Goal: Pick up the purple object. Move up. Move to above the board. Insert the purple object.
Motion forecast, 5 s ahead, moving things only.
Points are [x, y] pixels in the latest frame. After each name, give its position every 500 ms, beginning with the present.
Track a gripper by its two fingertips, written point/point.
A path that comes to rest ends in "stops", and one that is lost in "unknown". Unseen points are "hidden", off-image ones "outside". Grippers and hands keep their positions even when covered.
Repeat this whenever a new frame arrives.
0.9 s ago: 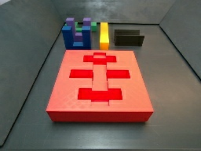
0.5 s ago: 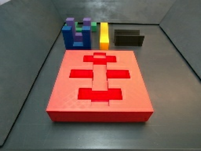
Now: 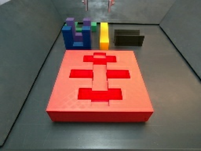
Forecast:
gripper: [108, 11]/[87, 10] [101, 16]/[81, 14] [99, 21]/[79, 20] [98, 27]/[79, 26] [93, 27]/[85, 27] [93, 27]/[84, 27] [91, 27]/[83, 27] [93, 24]/[85, 24] [92, 3]/[83, 2] outside outside

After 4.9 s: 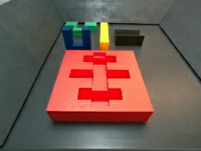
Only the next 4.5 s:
purple U-shaped block: hidden hidden hidden hidden hidden [98, 62] [97, 75] [103, 78] [96, 81] [96, 84]
gripper: outside outside outside outside [129, 35]/[107, 35] [127, 56]/[108, 57] [121, 71]/[102, 73] [130, 71]/[112, 73] [121, 75]/[104, 77] [121, 78]/[103, 79]

